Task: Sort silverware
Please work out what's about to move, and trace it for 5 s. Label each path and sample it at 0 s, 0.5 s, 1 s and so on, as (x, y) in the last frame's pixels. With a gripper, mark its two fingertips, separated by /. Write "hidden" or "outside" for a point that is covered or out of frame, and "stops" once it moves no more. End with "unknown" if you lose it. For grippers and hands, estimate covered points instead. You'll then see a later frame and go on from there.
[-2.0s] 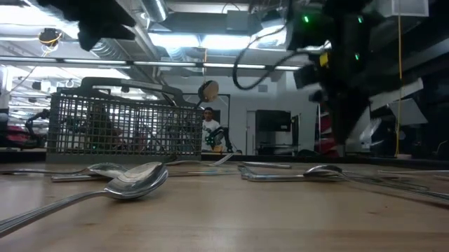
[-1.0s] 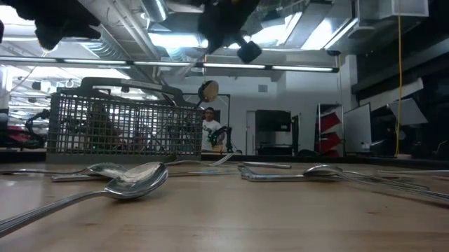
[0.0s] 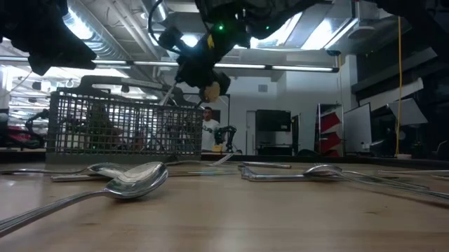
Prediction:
silver fork: (169, 94) (162, 101) (156, 108) (151, 114) (148, 120) stops
silver spoon: (74, 171) (74, 171) (74, 171) (74, 171) (74, 171) (74, 171) (74, 171) (74, 171) (74, 171) (86, 171) (101, 169)
robot's left gripper: (96, 65)/(97, 57) (96, 66)/(96, 58) (96, 66)/(96, 58) (96, 65)/(96, 57) (89, 62)/(86, 50) (73, 73)/(59, 60) (79, 136)/(66, 130) (89, 166)/(77, 164) (96, 174)/(84, 173) (111, 184)/(101, 185) (129, 167)/(128, 167)
robot's right gripper: (178, 82)/(177, 81) (166, 88)/(165, 87) (167, 88)/(161, 82) (167, 58)/(163, 51) (202, 29)/(202, 22) (237, 2)/outside (269, 16)/(273, 11) (270, 44)/(275, 44) (281, 70)/(283, 72) (324, 65)/(325, 68) (339, 95)/(340, 99)

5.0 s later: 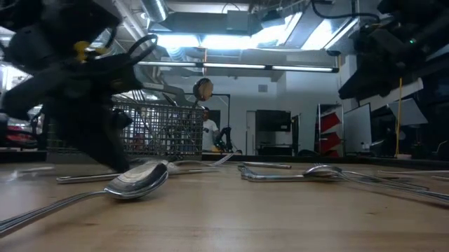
silver spoon: (101, 169) (135, 76) (188, 31) (193, 69) (196, 90) (196, 97) (195, 103) (193, 110) stops
robot's left gripper: (129, 167)/(128, 167) (175, 70)/(175, 70) (199, 19)/(199, 19) (206, 63)/(206, 63) (211, 81)/(212, 81) (213, 82)/(215, 82) (215, 85)/(216, 85) (209, 87)/(211, 87) (210, 44)/(212, 43) (188, 39)/(188, 37) (172, 51)/(171, 47)
robot's right gripper: (339, 95)/(340, 99) (336, 93)/(337, 97) (329, 89)/(330, 93) (330, 89)/(330, 93) (330, 90)/(330, 93) (330, 90)/(330, 93) (330, 90)/(330, 93) (330, 90)/(330, 93) (312, 79)/(313, 83) (274, 79)/(275, 81) (224, 86)/(226, 86)

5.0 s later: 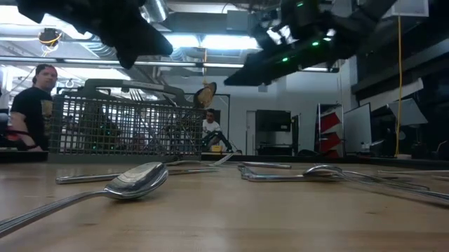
silver spoon: (192, 112) (186, 112) (185, 112) (185, 113) (185, 115) (180, 117) (177, 118) stops
silver spoon: (189, 118) (184, 118) (183, 118) (184, 119) (185, 120) (183, 121) stops
silver spoon: (151, 161) (151, 161) (151, 161) (151, 161) (151, 161) (151, 161) (151, 161) (151, 161) (151, 161) (154, 161) (162, 146)
robot's left gripper: (172, 51)/(171, 47) (169, 50)/(169, 47) (182, 72)/(183, 71) (200, 98)/(201, 97) (203, 87)/(204, 86) (198, 68)/(199, 66) (156, 121)/(158, 120) (153, 149)/(158, 147) (161, 162)/(167, 161) (162, 167)/(166, 167) (169, 152)/(170, 151)
robot's right gripper: (224, 86)/(226, 86) (204, 84)/(207, 84) (202, 74)/(205, 74) (212, 60)/(215, 60) (217, 73)/(220, 72) (226, 88)/(228, 87) (232, 95)/(234, 94) (231, 97)/(233, 96) (238, 103)/(238, 103) (240, 105)/(240, 104) (243, 108)/(243, 107)

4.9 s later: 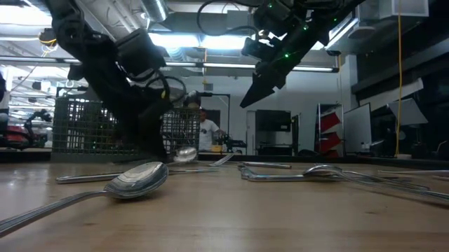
silver spoon: (159, 157) (172, 99) (182, 64) (188, 72) (193, 92) (192, 104) (191, 108) (190, 112) stops
robot's left gripper: (166, 158)/(167, 158) (189, 97)/(190, 97) (190, 55)/(190, 54) (196, 64)/(197, 64) (203, 88)/(203, 88) (203, 99)/(204, 99) (200, 104)/(204, 104) stops
robot's right gripper: (242, 107)/(243, 107) (246, 111)/(246, 110) (269, 110)/(270, 108) (268, 103)/(269, 101) (268, 103)/(269, 101) (268, 103)/(268, 102) (267, 103)/(268, 101) (242, 90)/(244, 89) (217, 97)/(220, 97) (210, 86)/(213, 87) (214, 80)/(217, 81)

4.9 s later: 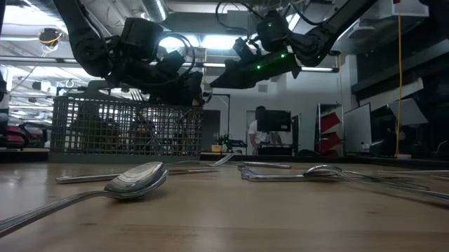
robot's left gripper: (200, 105)/(205, 104) (200, 105)/(205, 104) (200, 105)/(205, 104) (200, 104)/(205, 104) (203, 99)/(207, 99) (204, 92)/(208, 92) (204, 88)/(209, 89) (205, 82)/(209, 82) (203, 73)/(207, 73) (183, 55)/(186, 52) (147, 72)/(147, 67)
robot's right gripper: (211, 85)/(214, 85) (221, 90)/(225, 90) (214, 97)/(218, 97) (204, 91)/(207, 92) (202, 87)/(205, 88) (193, 69)/(196, 70) (192, 71)/(194, 72) (187, 73)/(190, 75) (190, 66)/(192, 68) (231, 72)/(233, 75) (273, 69)/(278, 77)

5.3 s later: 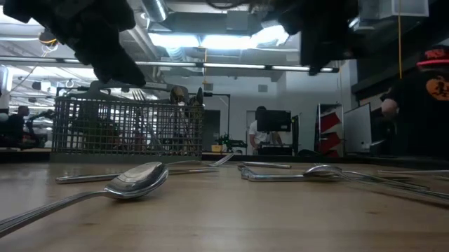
silver spoon: (372, 181) (372, 181) (372, 181) (371, 180) (360, 168) (325, 120) (269, 98) (213, 77) (180, 73) (183, 93) (185, 114)
robot's left gripper: (144, 84)/(143, 80) (141, 85)/(139, 80) (141, 86)/(139, 81) (141, 86)/(139, 81) (143, 88)/(142, 84) (131, 61)/(129, 56) (111, 68)/(109, 63) (111, 69)/(110, 65) (111, 69)/(110, 65) (111, 70)/(110, 66) (108, 74)/(107, 71)
robot's right gripper: (307, 68)/(315, 77) (368, 140)/(377, 143) (350, 172)/(359, 172) (339, 189)/(350, 187) (338, 183)/(339, 182) (285, 108)/(286, 108) (186, 60)/(187, 60) (173, 50)/(173, 50) (181, 65)/(182, 66) (187, 84)/(188, 84) (185, 86)/(191, 87)

